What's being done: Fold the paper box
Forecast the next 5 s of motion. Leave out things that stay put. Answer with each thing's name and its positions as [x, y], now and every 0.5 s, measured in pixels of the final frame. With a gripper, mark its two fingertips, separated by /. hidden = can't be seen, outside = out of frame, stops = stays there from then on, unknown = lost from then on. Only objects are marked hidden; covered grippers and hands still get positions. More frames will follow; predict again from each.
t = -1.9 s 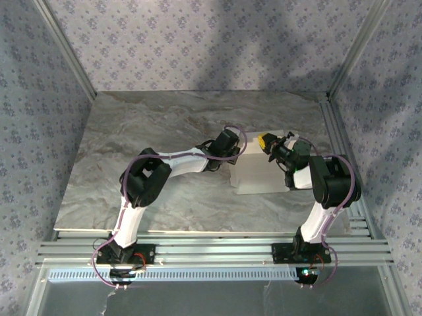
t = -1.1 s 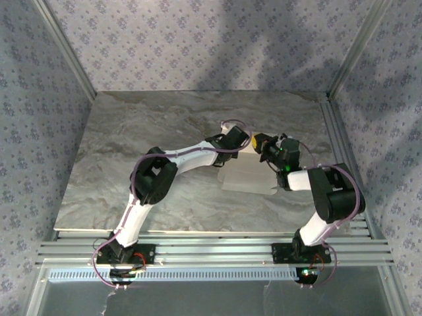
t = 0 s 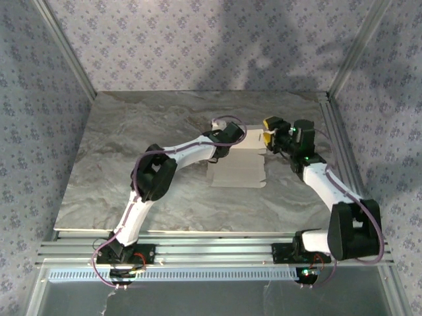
beige paper box: [238, 156] [226, 157] [225, 157] [225, 155] [225, 154] [224, 153] [221, 146] [219, 139] [220, 122] [227, 106] [231, 104]
robot's left gripper: [211, 143]/[211, 143] [196, 146]/[196, 146] [194, 145]/[194, 145] [196, 143]/[196, 143] [196, 142]/[196, 142] [196, 142]/[196, 142] [196, 142]/[196, 143] [192, 140]/[192, 140] [184, 123]/[184, 123] [197, 113]/[197, 113] [203, 114]/[203, 114]
robot's right gripper: [264, 122]/[264, 134] [262, 122]/[264, 131] [243, 122]/[248, 131] [242, 120]/[247, 127] [243, 120]/[249, 127] [241, 122]/[244, 126] [242, 123]/[242, 123] [256, 112]/[261, 121] [276, 128]/[279, 135] [268, 101]/[270, 109] [264, 84]/[264, 94]

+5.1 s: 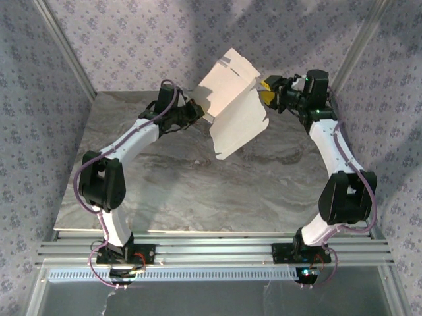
beige paper box: [231, 104] [233, 105] [234, 106] [235, 107] [236, 107] [235, 109] [233, 111] [232, 114] [235, 112] [234, 122] [233, 126]
robot's left gripper: [203, 114]/[204, 114] [204, 117]/[204, 117] [206, 117]/[206, 117] [207, 118]/[207, 118] [207, 119]/[207, 119] [207, 120]/[207, 120] [206, 121]/[206, 121] [205, 123]/[205, 123] [204, 120]/[204, 120] [204, 129]/[205, 129] [206, 131]/[206, 131]
robot's right gripper: [261, 83]/[261, 93] [256, 83]/[256, 92] [265, 89]/[264, 101] [256, 87]/[256, 97] [253, 88]/[254, 96] [251, 93]/[252, 96] [253, 100]/[253, 101] [254, 105]/[254, 105] [293, 76]/[297, 83] [268, 78]/[268, 80] [259, 86]/[260, 88]

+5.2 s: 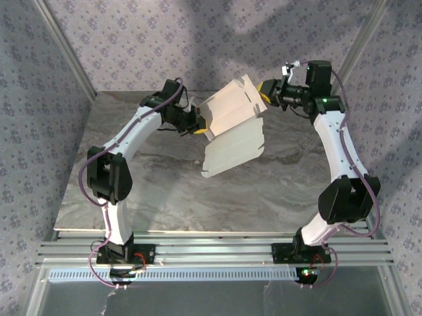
beige paper box: [233, 126] [232, 128] [233, 130] [233, 132] [232, 136] [235, 138] [237, 140] [237, 141] [239, 142] stops
robot's left gripper: [206, 130]/[206, 130] [206, 131]/[206, 131] [207, 133]/[207, 133] [207, 134]/[207, 134] [207, 135]/[207, 135] [209, 137]/[209, 137] stops
robot's right gripper: [256, 90]/[257, 92] [250, 92]/[252, 95] [248, 96]/[252, 99] [245, 99]/[252, 101] [243, 104]/[253, 104] [242, 106]/[255, 104] [244, 111]/[257, 109] [250, 113]/[257, 111] [258, 111]/[258, 111] stops

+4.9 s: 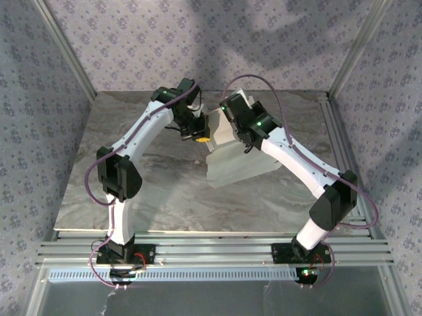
beige paper box: [240, 144] [241, 144] [241, 145] [243, 138] [246, 134] [243, 139] [237, 145] [230, 154] [226, 162] [228, 162] [232, 155]
robot's left gripper: [208, 140]/[208, 140] [208, 140]/[209, 140] [209, 139]/[209, 139] [212, 135]/[212, 135] [212, 135]/[212, 135] [210, 136]/[210, 136] [207, 143]/[207, 143] [202, 150]/[202, 150] [198, 161]/[198, 161] [193, 166]/[200, 165] [191, 144]/[201, 143]
robot's right gripper: [256, 111]/[256, 111] [257, 117]/[260, 115] [256, 121]/[263, 118] [260, 123]/[271, 119] [265, 117]/[266, 116] [263, 118]/[264, 118] [261, 129]/[261, 129] [255, 140]/[255, 140] [250, 153]/[251, 153] [252, 161]/[252, 161] [259, 168]/[259, 169]

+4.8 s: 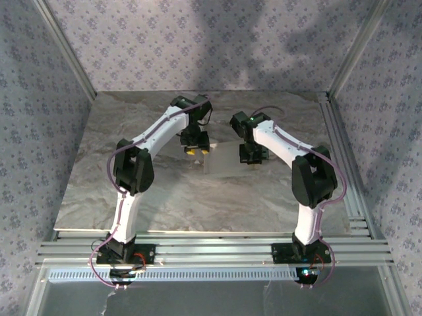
beige paper box: [231, 159] [233, 150] [235, 141] [233, 144] [234, 144] [234, 144] [234, 144] [236, 140] [239, 136] [228, 132] [227, 133]
robot's left gripper: [194, 154]/[204, 153] [181, 124]/[191, 122] [184, 141]/[192, 139] [186, 143]/[194, 140] [189, 143]/[197, 141] [195, 156]/[202, 154] [195, 156]/[202, 153] [187, 145]/[194, 142] [175, 135]/[181, 132] stops
robot's right gripper: [255, 163]/[255, 163] [259, 169]/[259, 170] [246, 165]/[246, 165] [237, 157]/[243, 170] [260, 129]/[274, 135] [254, 134]/[264, 135] [254, 138]/[263, 139] [256, 140]/[259, 141] [261, 149]/[261, 149] [240, 161]/[240, 162] [244, 144]/[248, 154]

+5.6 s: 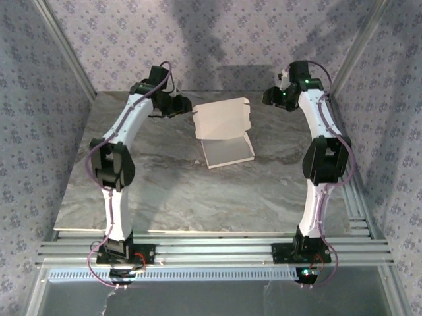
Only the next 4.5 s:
beige paper box: [225, 134] [225, 134] [226, 134] [228, 134] [227, 130] [227, 150] [224, 156] [221, 158] [221, 155] [222, 151]
robot's left gripper: [182, 113]/[190, 111] [189, 110]/[196, 110] [196, 116]/[202, 116] [200, 118]/[203, 119] [200, 117]/[200, 117] [202, 132]/[202, 132] [196, 142]/[196, 142] [197, 138]/[197, 138] [197, 137]/[197, 137] [197, 132]/[197, 132]
robot's right gripper: [264, 101]/[275, 104] [244, 105]/[256, 101] [244, 106]/[256, 103] [243, 105]/[252, 103] [244, 111]/[251, 109] [255, 109]/[265, 105] [255, 137]/[265, 126] [247, 139]/[254, 130] [246, 136]/[251, 129] [248, 130]/[248, 130]

